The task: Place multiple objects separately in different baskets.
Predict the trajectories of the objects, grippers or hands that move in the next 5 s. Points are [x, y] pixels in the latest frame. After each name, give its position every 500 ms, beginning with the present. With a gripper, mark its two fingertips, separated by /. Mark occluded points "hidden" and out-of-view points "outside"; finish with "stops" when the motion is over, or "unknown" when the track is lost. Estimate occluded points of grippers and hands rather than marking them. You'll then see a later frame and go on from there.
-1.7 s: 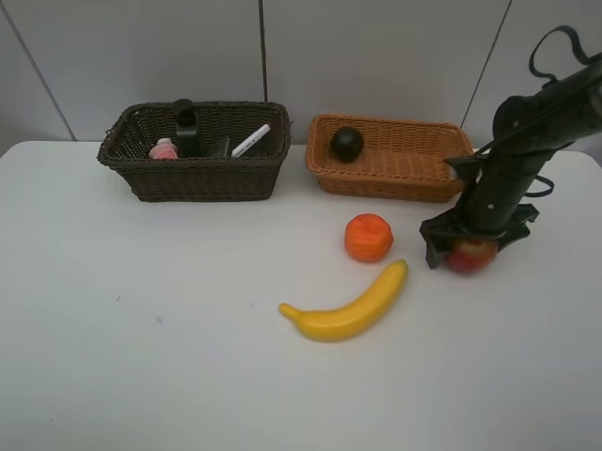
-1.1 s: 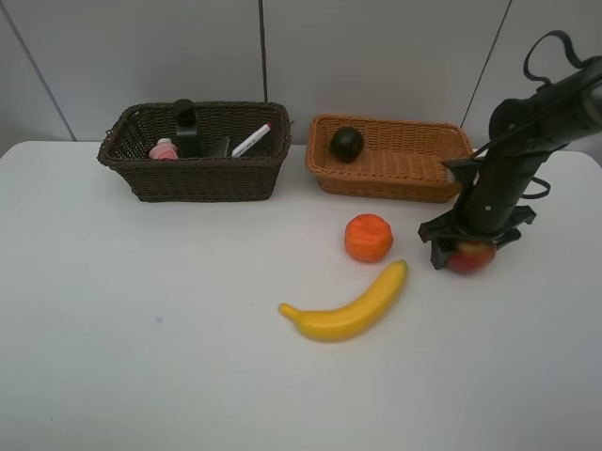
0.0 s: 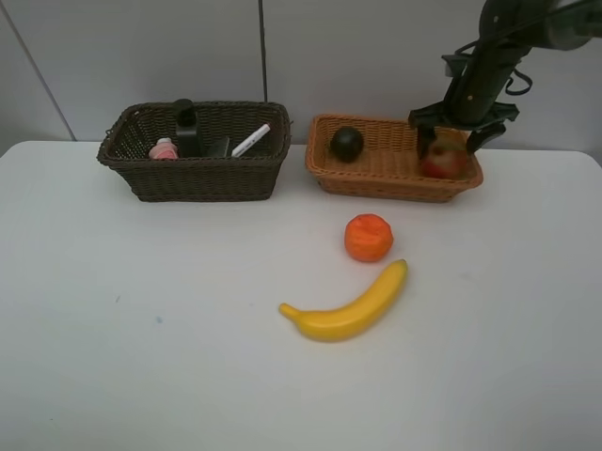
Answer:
red pomegranate: [444, 158] [439, 146] [431, 144] [431, 144] [431, 144] [431, 144] [431, 144] [431, 144] [431, 144] [433, 145] hidden
orange fruit: [369, 238] [369, 238] [369, 238] [369, 238] [369, 238] [369, 238] [371, 238] [372, 206] [403, 136] [403, 162] [403, 167]
black robot gripper: [421, 156]/[469, 152] [417, 145]/[472, 148] [378, 176]/[444, 174] [335, 228]/[396, 215] [336, 241]/[392, 223] [339, 255]/[391, 233] [344, 263]/[392, 241] [347, 230]/[393, 208] [378, 153]/[427, 139] [380, 148]/[432, 141] [363, 193]/[424, 193]

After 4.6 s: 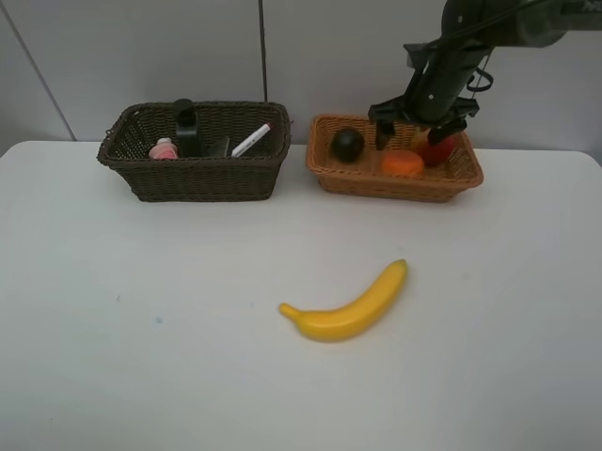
yellow banana: [353, 310] [353, 310] [353, 310] [353, 310] [353, 310] [352, 313] [347, 327] [341, 294] [364, 169] [378, 134] [374, 144]
black robot gripper: [380, 148]/[432, 143] [361, 199]/[423, 200] [342, 249]/[414, 257] [322, 300]/[406, 314] [322, 303]/[399, 323] [325, 306]/[392, 329] [341, 316]/[380, 328] [340, 282]/[374, 292] [360, 158]/[393, 166] [376, 125]/[405, 133] [372, 128]/[410, 145]

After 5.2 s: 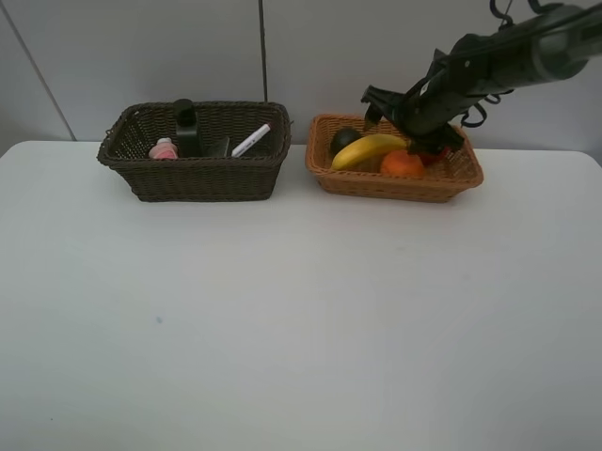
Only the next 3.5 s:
black robot gripper: [366, 129]/[411, 152] [376, 127]/[429, 138] [441, 110]/[504, 110] [563, 118]/[598, 120] outside outside outside outside

